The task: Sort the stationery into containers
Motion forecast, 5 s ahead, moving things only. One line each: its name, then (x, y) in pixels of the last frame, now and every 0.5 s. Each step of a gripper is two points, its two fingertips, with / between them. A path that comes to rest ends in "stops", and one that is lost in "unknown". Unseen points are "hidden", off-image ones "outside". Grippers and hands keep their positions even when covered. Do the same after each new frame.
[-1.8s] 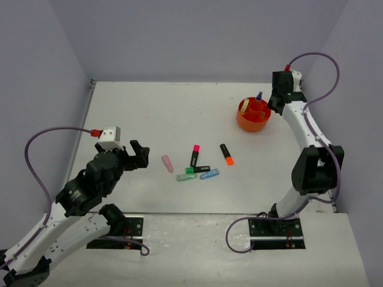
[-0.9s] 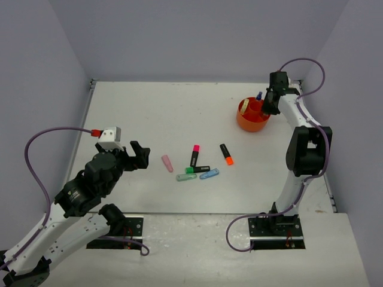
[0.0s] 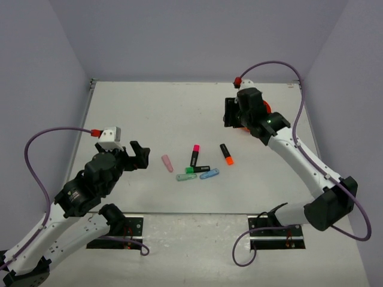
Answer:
orange-capped black highlighter: (227, 154) (227, 154) (227, 154) (226, 154) (218, 143) (223, 146) (235, 138) (251, 112) (257, 100) (257, 104) (258, 106)
robot's left gripper: (126, 149)/(148, 149) (127, 149)/(149, 149) (126, 149)/(149, 149) (126, 149)/(149, 149) (163, 141)/(182, 143) (216, 133)/(224, 135) (236, 132)/(237, 132) (264, 103)/(265, 104) (264, 89)/(264, 90) (261, 90)/(262, 91) (253, 85)/(269, 97)
robot's right gripper: (226, 119)/(236, 118) (222, 151)/(231, 150) (223, 158)/(232, 156) (226, 159)/(230, 158) (220, 151)/(225, 150) (220, 155)/(224, 153) (227, 153)/(233, 151) (253, 152)/(274, 154) (268, 158)/(287, 159) (265, 163)/(284, 163) (261, 162)/(280, 161)

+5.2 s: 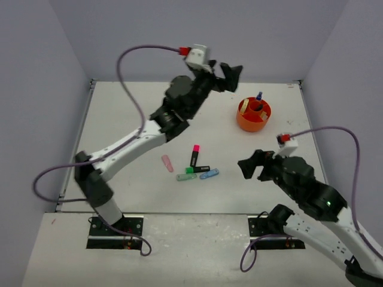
pink-capped black highlighter: (195, 155) (195, 155) (196, 156) (196, 156) (194, 155) (192, 154) (193, 151) (217, 123) (254, 97) (257, 96) (256, 102)
robot's left gripper: (217, 61)/(241, 67) (156, 146)/(176, 147) (150, 151)/(169, 151) (150, 154)/(169, 154) (156, 152)/(175, 153) (187, 146)/(197, 151) (195, 147)/(196, 148) (212, 114)/(214, 115) (262, 91)/(264, 93) (261, 88)/(263, 90) (255, 87)/(264, 93)
robot's right gripper: (239, 161)/(259, 160) (194, 150)/(214, 151) (189, 156)/(202, 156) (194, 157)/(199, 157) (194, 154)/(199, 153) (190, 160)/(194, 156) (189, 160)/(194, 155) (226, 161)/(248, 161) (263, 165)/(282, 172) (270, 167)/(286, 174) (268, 168)/(285, 174)

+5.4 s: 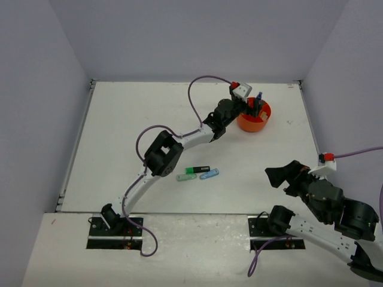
green-capped black highlighter: (197, 170) (197, 170) (197, 170) (198, 169) (198, 167) (198, 165) (196, 164) (196, 162) (198, 158) (202, 153) (207, 154)
robot's left gripper: (248, 92)/(264, 102) (161, 87)/(181, 88) (127, 148)/(147, 147) (127, 152)/(147, 152) (127, 153)/(147, 153) (127, 153)/(147, 153) (129, 153)/(149, 154) (129, 153)/(148, 154) (136, 152)/(155, 152) (183, 139)/(196, 139) (209, 133)/(212, 134)
robot's right gripper: (267, 168)/(284, 174) (212, 171)/(232, 166) (192, 165)/(202, 153) (198, 170)/(207, 159) (203, 168)/(211, 160) (203, 167)/(212, 157) (198, 166)/(205, 154) (197, 165)/(199, 160) (202, 158)/(205, 154) (201, 153)/(205, 150) (205, 157)/(209, 153)

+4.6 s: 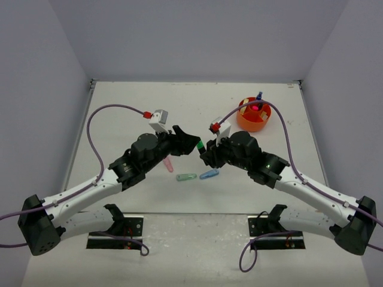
green-capped black highlighter: (203, 152) (208, 154) (212, 153) (226, 134) (250, 101) (254, 94) (252, 94) (253, 103) (255, 107) stops
robot's left gripper: (188, 137)/(199, 138) (211, 134)/(214, 134) (211, 134)/(217, 136) (220, 129)/(222, 130) (261, 91)/(263, 92) (258, 77)/(260, 78) (253, 86)/(255, 87) (254, 95)/(256, 96) (249, 86)/(265, 95) (158, 83)/(181, 80) (156, 151)/(176, 146)
robot's right gripper: (201, 155)/(205, 152) (205, 157)/(209, 154) (210, 153)/(214, 149) (212, 152)/(232, 144) (281, 145)/(301, 151) (267, 159)/(288, 161) (267, 160)/(287, 161) (264, 161)/(285, 161) (255, 161)/(276, 160) (217, 167)/(236, 161) (210, 164)/(229, 160)

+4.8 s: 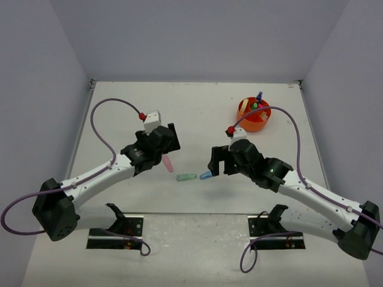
translucent pink correction tape: (168, 163) (168, 163) (172, 164) (184, 166) (194, 168) (199, 168) (225, 145) (251, 118) (257, 111) hidden hidden
robot's left gripper: (153, 143)/(174, 139) (162, 162)/(175, 157) (166, 161)/(170, 160) (179, 160)/(183, 160) (198, 168)/(200, 171) (201, 166)/(204, 170) (192, 152)/(208, 167) (168, 161)/(189, 163) (165, 169)/(185, 170) (165, 174)/(186, 170) (175, 178)/(192, 168)
robot's right gripper: (209, 166)/(229, 161) (214, 164)/(234, 160) (215, 165)/(234, 161) (203, 165)/(220, 161) (195, 163)/(204, 161) (201, 167)/(204, 166) (215, 152)/(217, 152) (264, 105)/(266, 106) (259, 107)/(261, 108) (252, 107)/(262, 112) (246, 105)/(265, 113)

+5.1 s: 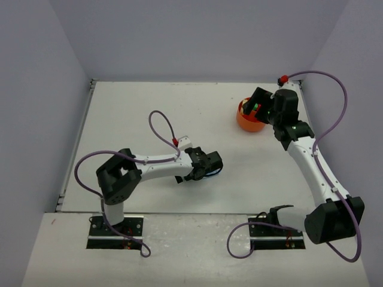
translucent green correction tape: (187, 177) (187, 177) (186, 177) (184, 177) (191, 168) (202, 169) (211, 162) (250, 118) (253, 113) hidden hidden
robot's left gripper: (178, 175)/(196, 167) (177, 178)/(192, 168) (177, 179)/(187, 171) (177, 175)/(181, 173) (194, 167)/(198, 170) (202, 168)/(205, 172) (193, 158)/(207, 174) (177, 163)/(195, 172) (175, 166)/(192, 174) (176, 167)/(193, 176) (196, 164)/(212, 177)
robot's right gripper: (244, 106)/(263, 113) (241, 108)/(259, 115) (239, 109)/(257, 114) (232, 111)/(249, 115) (199, 162)/(211, 160) (201, 166)/(202, 166) (205, 161)/(207, 161) (259, 105)/(261, 106) (257, 106)/(259, 107) (250, 108)/(261, 114) (249, 107)/(268, 115)

